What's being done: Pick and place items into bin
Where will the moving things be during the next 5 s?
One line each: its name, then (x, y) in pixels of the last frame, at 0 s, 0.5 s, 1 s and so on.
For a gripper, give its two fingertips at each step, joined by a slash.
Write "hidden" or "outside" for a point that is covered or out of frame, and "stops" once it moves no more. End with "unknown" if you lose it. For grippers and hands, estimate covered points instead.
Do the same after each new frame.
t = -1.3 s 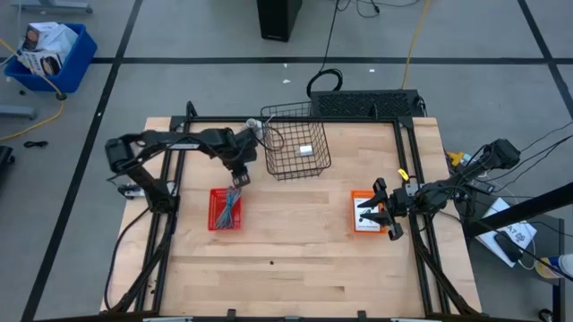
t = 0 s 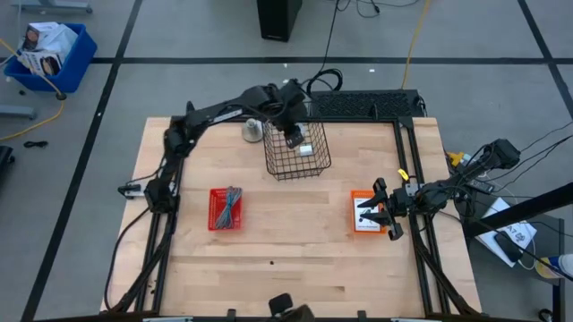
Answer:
small white charger block: (298, 131) (295, 131) hidden hidden (294, 147) stops
robot's left gripper: (295, 130)/(298, 135) (288, 134)/(291, 137) (289, 146)/(292, 150) (288, 146)/(291, 150) (282, 134)/(285, 139) (297, 188)/(296, 196) (269, 226)/(267, 234) (244, 208)/(243, 215) (233, 211)/(231, 219) (230, 199)/(230, 207) (230, 199)/(230, 207)
robot's right gripper: (360, 215)/(358, 207) (360, 215)/(358, 207) (360, 215)/(358, 207) (360, 215)/(358, 207) (360, 215)/(358, 207) (360, 215)/(358, 207) (361, 215)/(358, 207) (356, 200)/(356, 192) (367, 194)/(367, 187) (364, 194)/(365, 187) (368, 188)/(368, 181)

